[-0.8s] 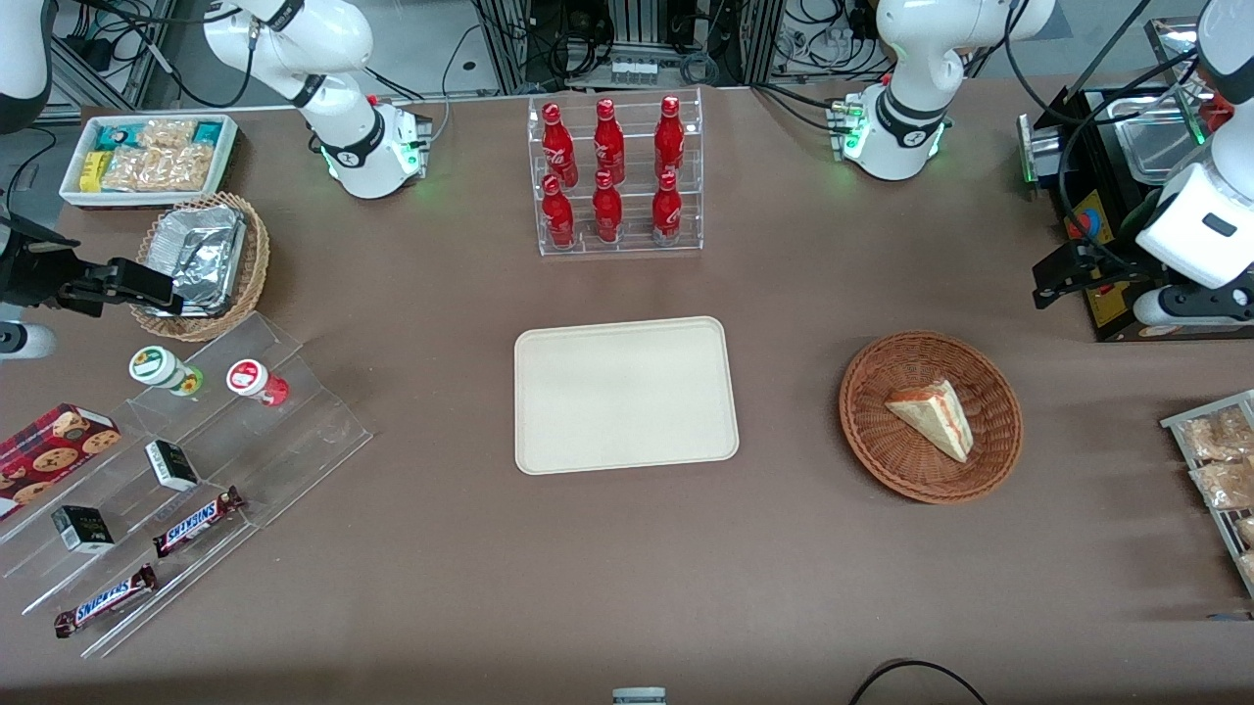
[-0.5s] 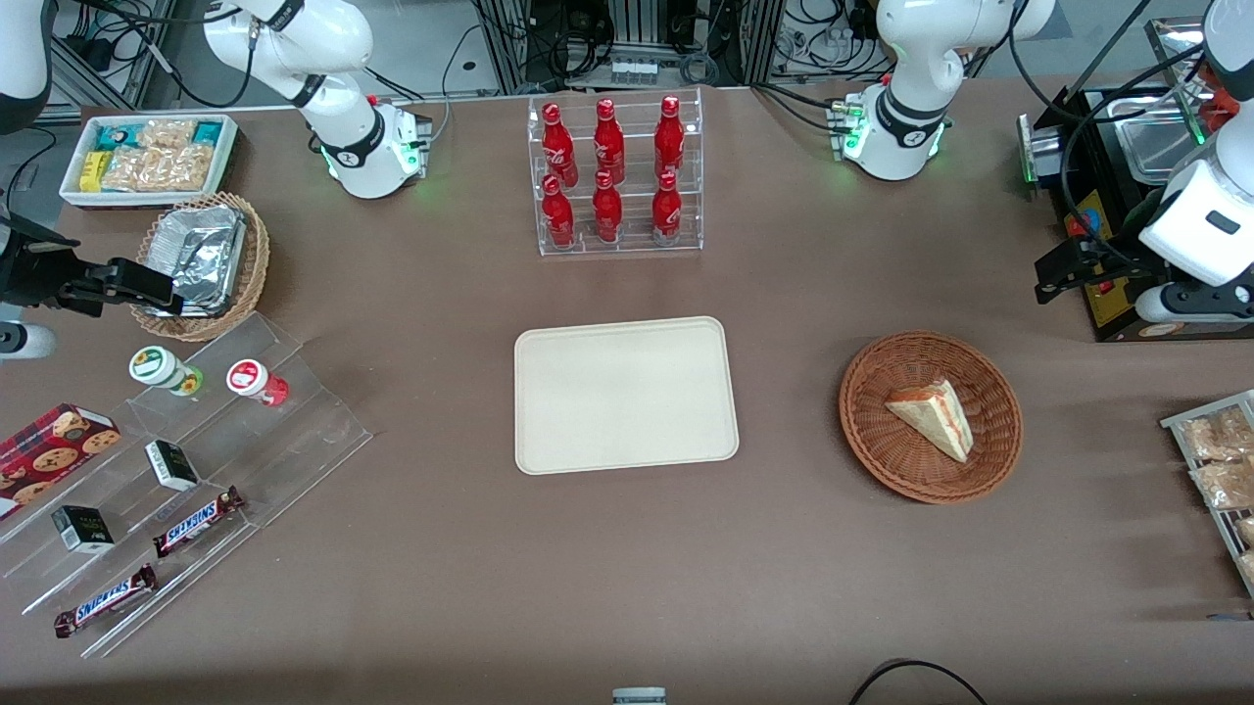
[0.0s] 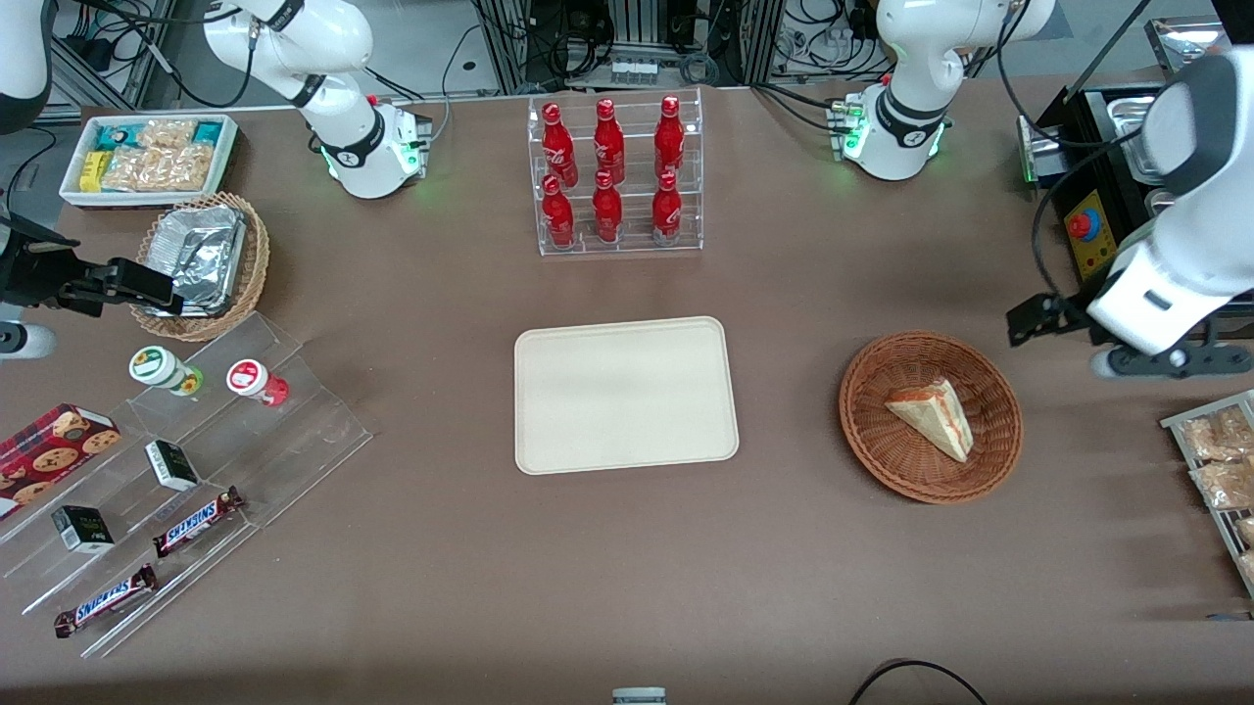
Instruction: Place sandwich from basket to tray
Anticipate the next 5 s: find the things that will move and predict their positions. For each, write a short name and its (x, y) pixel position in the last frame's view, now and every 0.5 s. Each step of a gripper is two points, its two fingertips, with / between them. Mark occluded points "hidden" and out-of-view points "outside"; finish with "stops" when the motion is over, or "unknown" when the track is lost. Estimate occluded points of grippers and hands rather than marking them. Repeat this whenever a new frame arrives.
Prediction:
triangular sandwich: (935, 417) (935, 417) (935, 417) (935, 417) (935, 417) (935, 417) (936, 426) (874, 411) (785, 388) (683, 386) (632, 387)
gripper: (1015, 339)/(1089, 337) (982, 397)/(1036, 373) (957, 407)/(996, 374) (937, 420)/(973, 387) (923, 420)/(957, 388) (920, 418)/(948, 391) (925, 418)/(936, 407) (916, 389)/(925, 384) (770, 348)/(781, 345) (660, 349)/(670, 348) (624, 355)/(633, 354)

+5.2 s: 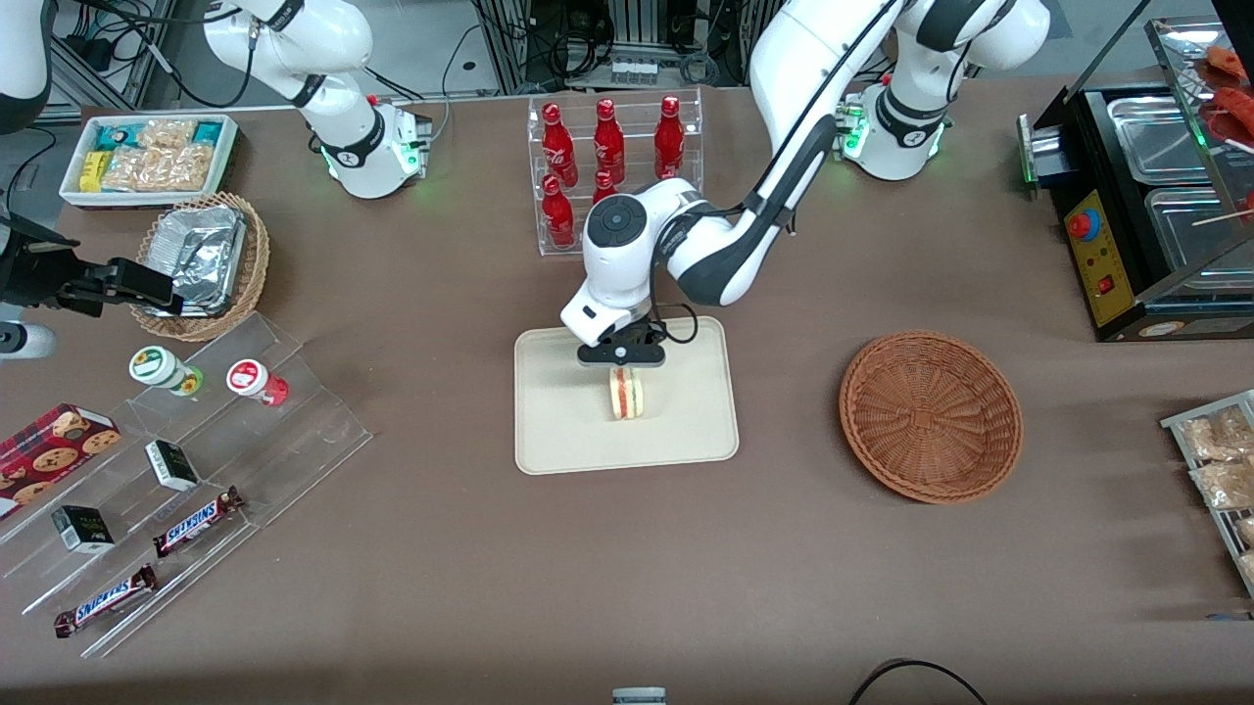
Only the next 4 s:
gripper: (621, 356)/(630, 356) (619, 358)/(627, 358) (596, 362)/(631, 363) (592, 346)/(649, 344) (681, 319)/(747, 310) (806, 284)/(880, 282) (916, 270)/(993, 274) (978, 257)/(1057, 259) (1030, 269)/(1109, 265)

